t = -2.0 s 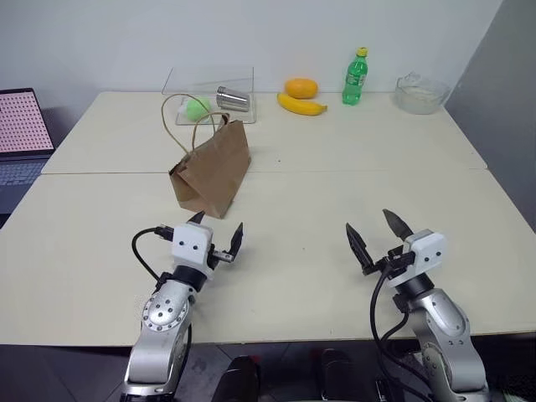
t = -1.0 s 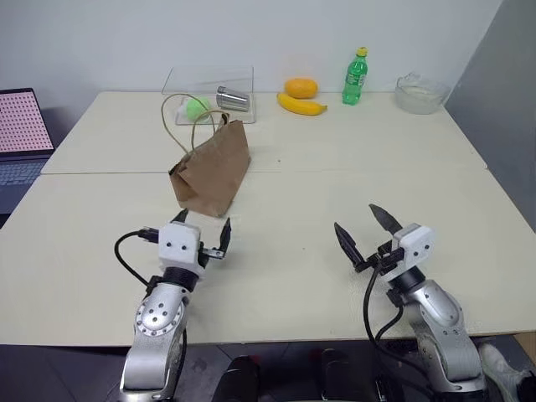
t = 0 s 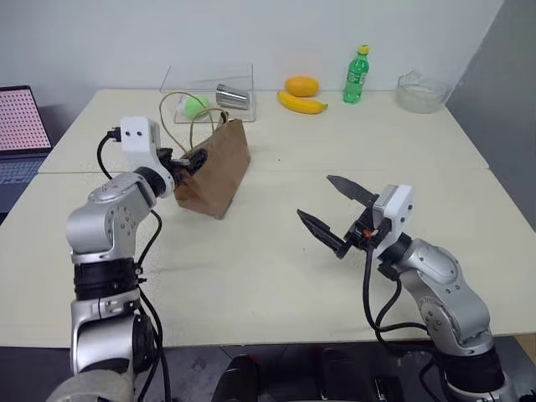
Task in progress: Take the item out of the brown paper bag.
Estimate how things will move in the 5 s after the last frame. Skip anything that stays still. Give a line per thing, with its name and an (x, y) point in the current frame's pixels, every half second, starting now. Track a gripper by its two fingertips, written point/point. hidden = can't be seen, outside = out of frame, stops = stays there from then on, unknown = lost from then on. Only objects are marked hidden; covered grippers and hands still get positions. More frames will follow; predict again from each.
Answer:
brown paper bag: (211, 168) (211, 168) (211, 168) (209, 168) (210, 167) (224, 165) (269, 167) (275, 170) stops
left gripper: (173, 149)/(206, 150) (167, 115)/(199, 117) (181, 104)/(211, 110) (192, 106)/(202, 109) (197, 103)/(200, 106) (229, 88)/(230, 92) (277, 91)/(277, 96) (290, 101)/(290, 104) (291, 109)/(291, 112) (290, 105)/(290, 108) (290, 96)/(290, 100)
right gripper: (296, 209)/(327, 176) (286, 216)/(312, 174) (285, 229)/(303, 181) (285, 228)/(304, 181) (286, 230)/(306, 184) (291, 236)/(312, 190) (299, 239)/(324, 196) (321, 219)/(354, 185) (332, 205)/(370, 174) (333, 200)/(371, 169) (332, 200)/(370, 168)

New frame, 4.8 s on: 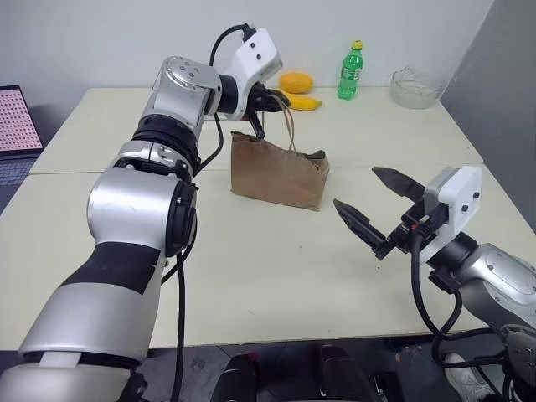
brown paper bag: (278, 170) (277, 165) (277, 164) (276, 166) (274, 168) (272, 168) (272, 168) (268, 177) (273, 202) (275, 212) (275, 212)
left gripper: (290, 100)/(290, 104) (290, 90)/(290, 94) (279, 91)/(282, 103) (260, 100)/(269, 123) (240, 111)/(256, 143) (227, 153)/(254, 182) (231, 186)/(264, 216) (232, 202)/(260, 238) (223, 193)/(242, 237) (240, 201)/(246, 244) (265, 217)/(264, 253)
right gripper: (333, 199)/(372, 168) (330, 200)/(368, 168) (327, 201)/(365, 169) (325, 203)/(361, 171) (321, 200)/(355, 167) (316, 143)/(331, 126) (301, 136)/(304, 129) (284, 166)/(286, 160) (291, 201)/(291, 187) (304, 241)/(310, 214) (309, 272)/(318, 243)

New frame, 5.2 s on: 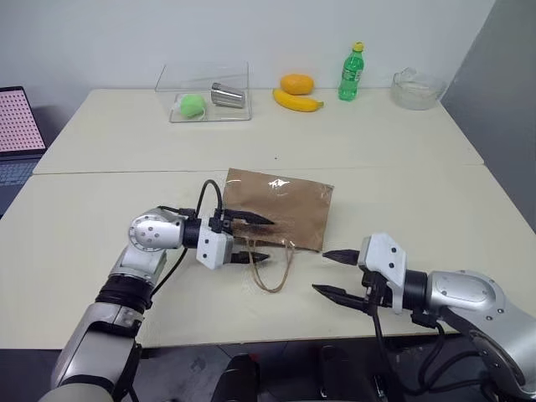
brown paper bag: (275, 212) (278, 200) (280, 200) (285, 195) (284, 193) (286, 193) (286, 199) (288, 205) stops
red ketchup bottle: hidden hidden hidden hidden (280, 199) (281, 199) (282, 206) (285, 209) stops
left gripper: (276, 224)/(271, 256) (300, 203)/(299, 206) (301, 201)/(301, 204) (310, 155)/(309, 158) (305, 106)/(304, 110) (307, 119)/(307, 122) (301, 102)/(301, 106) (305, 106)/(305, 109) (302, 110)/(302, 113) (301, 112)/(301, 116) (299, 115)/(299, 118)
right gripper: (312, 285)/(322, 255) (296, 301)/(306, 266) (260, 271)/(272, 243) (286, 266)/(289, 263) (292, 272)/(294, 269) (308, 295)/(316, 260) (285, 221)/(299, 188) (279, 229)/(285, 197) (270, 226)/(272, 199) (271, 223)/(275, 199) (282, 220)/(284, 201)

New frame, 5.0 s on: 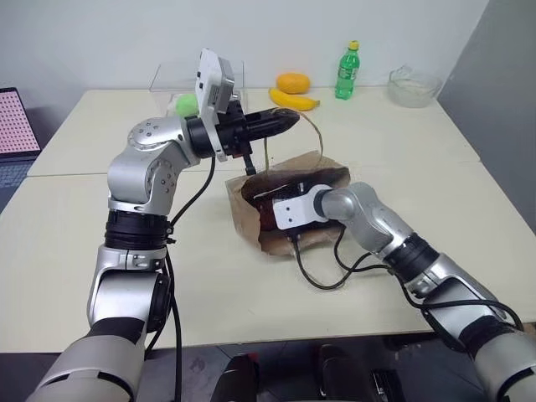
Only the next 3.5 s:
brown paper bag: (286, 203) (295, 203) (308, 203) (295, 197) (286, 196) (288, 196) (284, 192) (284, 187)
red ketchup bottle: (286, 209) (284, 200) (277, 170) (418, 50) (405, 189) (403, 194) stops
left gripper: (299, 115)/(299, 118) (295, 116)/(295, 119) (295, 116)/(295, 119) (295, 111)/(295, 115) (296, 112)/(296, 116) (294, 116)/(294, 119) (271, 116)/(278, 127) (207, 149)/(229, 166)
right gripper: (282, 220)/(284, 201) (288, 215)/(292, 187) (283, 204)/(294, 153) (391, 86)/(420, 55) (404, 203)/(411, 184) (401, 213)/(414, 178) (340, 208)/(375, 176) (327, 205)/(362, 175)

